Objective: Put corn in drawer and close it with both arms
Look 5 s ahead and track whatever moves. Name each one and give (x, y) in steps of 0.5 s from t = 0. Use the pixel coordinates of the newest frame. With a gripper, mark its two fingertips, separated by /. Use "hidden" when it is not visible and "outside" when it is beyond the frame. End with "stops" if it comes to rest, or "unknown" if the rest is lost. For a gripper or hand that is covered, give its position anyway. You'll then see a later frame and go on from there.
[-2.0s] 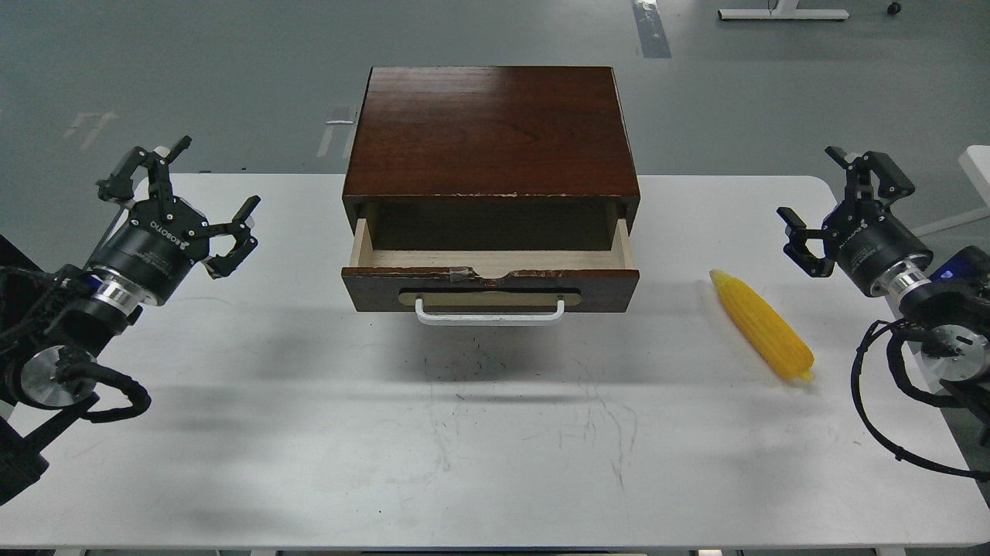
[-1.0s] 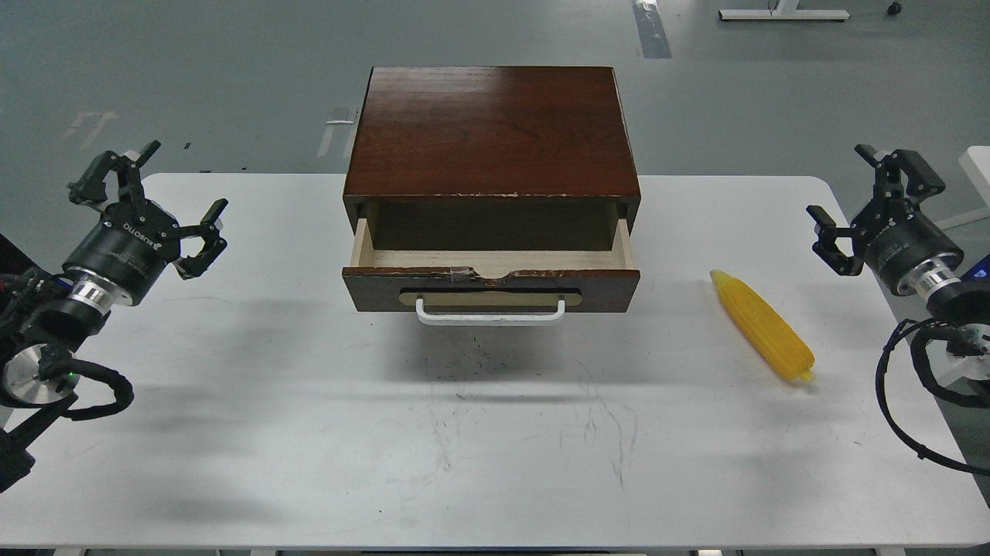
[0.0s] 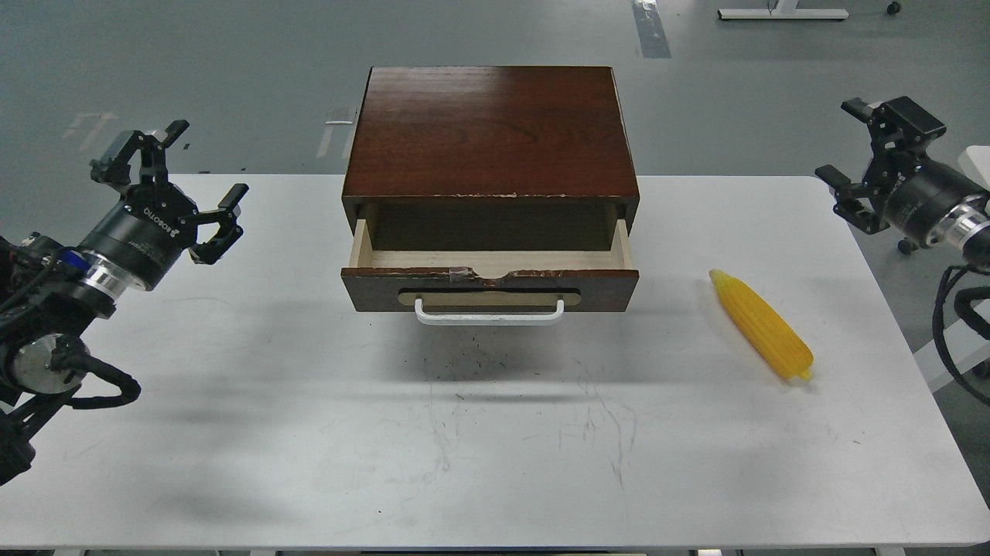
yellow corn cob: (763, 326) (763, 326) (763, 326) (765, 325) (760, 178) (568, 147) (468, 210) (467, 230) (472, 245) (481, 246) (481, 246)
robot's left gripper: (181, 122)/(239, 179) (186, 120)/(244, 178) (190, 120)/(248, 178) (187, 119)/(245, 177) (189, 117)/(247, 175) (195, 114)/(253, 172) (191, 113)/(250, 172) (190, 111)/(249, 170) (190, 111)/(249, 169) (193, 110)/(252, 169) (210, 115)/(267, 173)
robot's right gripper: (853, 104)/(826, 166) (747, 227)/(786, 245) (745, 316)/(792, 308) (760, 333)/(763, 332) (767, 200)/(771, 199) (582, 130)/(585, 127) (489, 211)/(490, 206) (485, 244)/(491, 218) (486, 252)/(498, 199) (476, 131)/(518, 82) outside/(703, 41)

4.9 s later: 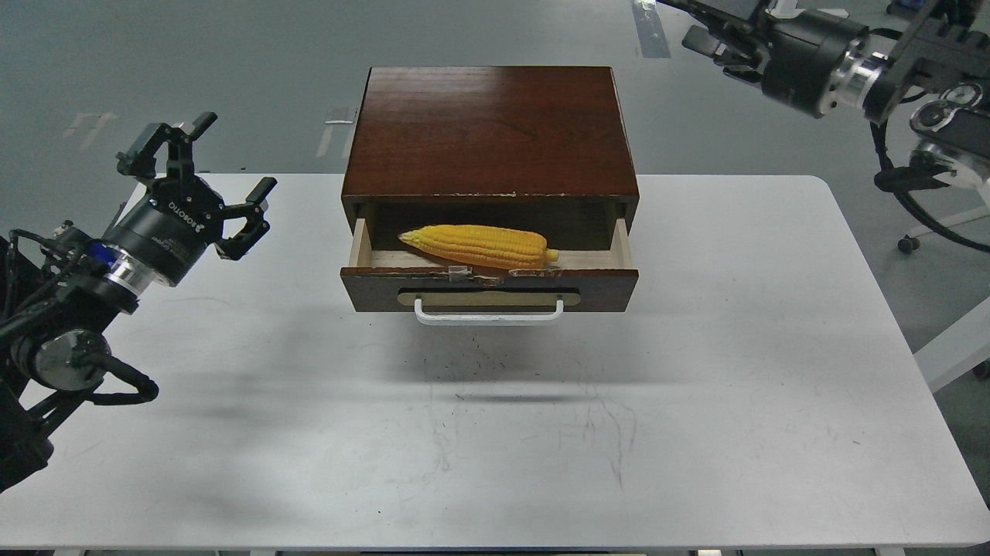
yellow corn cob: (481, 246) (481, 246) (481, 246) (481, 246) (481, 246) (481, 246) (481, 246) (481, 246) (481, 242) (481, 219) hidden
wooden drawer with white handle: (490, 267) (490, 267) (490, 267) (490, 267) (490, 267) (490, 267) (490, 267) (490, 267) (489, 262) (489, 239) (490, 220)
robot's left gripper: (206, 114)/(265, 172) (214, 117)/(270, 175) (214, 118)/(268, 177) outside/(295, 45) (476, 245)/(476, 245) (488, 390)/(488, 390) (483, 352)/(483, 352) (478, 343)/(478, 343) (473, 331)/(473, 331) (459, 290)/(459, 290) (463, 272)/(463, 272)
robot's right gripper: outside/(687, 34) (831, 110)/(797, 169) (773, 169)/(738, 223) (773, 173)/(738, 227) (774, 179)/(740, 232) (774, 188)/(741, 241) (773, 190)/(741, 243) (773, 200)/(741, 253) stops

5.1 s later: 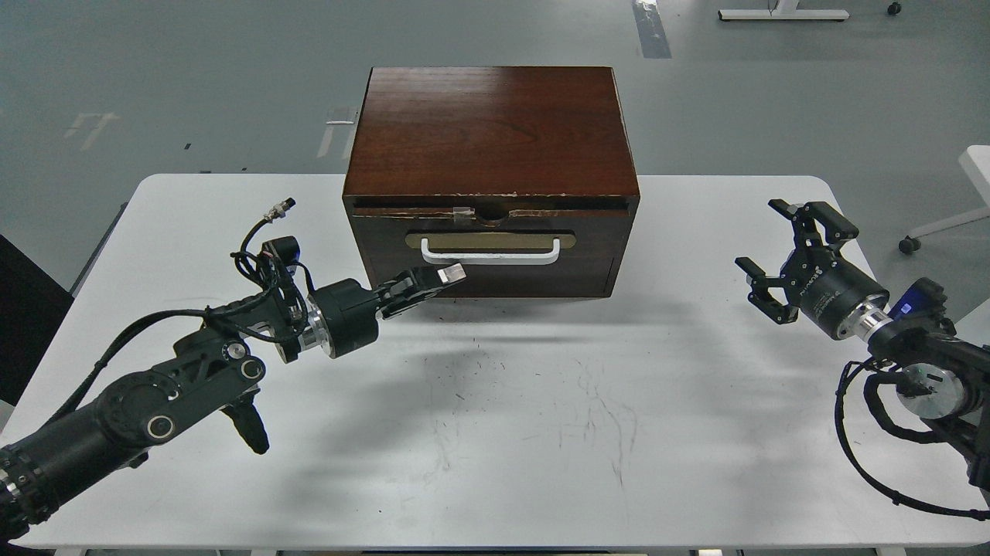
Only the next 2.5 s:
robot's left gripper: (463, 269)/(463, 269) (463, 258)/(463, 258) (462, 254)/(462, 254) (416, 222)/(421, 267) (206, 55)/(264, 125) (179, 163)/(222, 219)

